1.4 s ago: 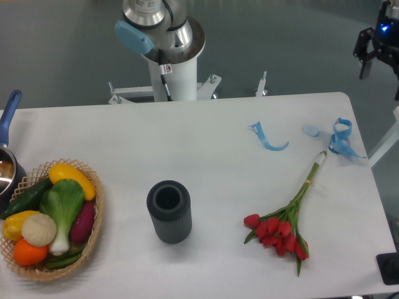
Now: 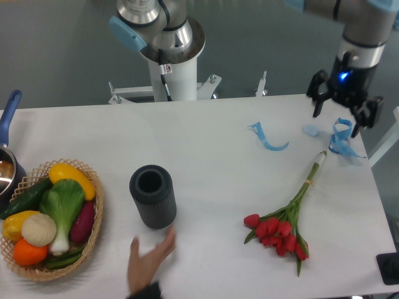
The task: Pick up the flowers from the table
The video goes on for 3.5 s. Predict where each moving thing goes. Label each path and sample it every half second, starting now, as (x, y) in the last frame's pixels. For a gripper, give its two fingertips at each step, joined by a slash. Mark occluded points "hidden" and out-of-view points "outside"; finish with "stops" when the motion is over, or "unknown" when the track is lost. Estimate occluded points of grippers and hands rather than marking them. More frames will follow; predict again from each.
red tulip bouquet: (285, 223) (285, 223) (285, 223) (284, 223) (282, 223) (279, 223) (282, 223) (267, 221)
gripper: (351, 136)/(315, 117) (322, 175)/(288, 158) (319, 194)/(287, 177) (310, 201)/(281, 183) (305, 206)/(277, 189) (297, 203)/(286, 197) (300, 201)/(296, 199) (292, 205)/(286, 203)

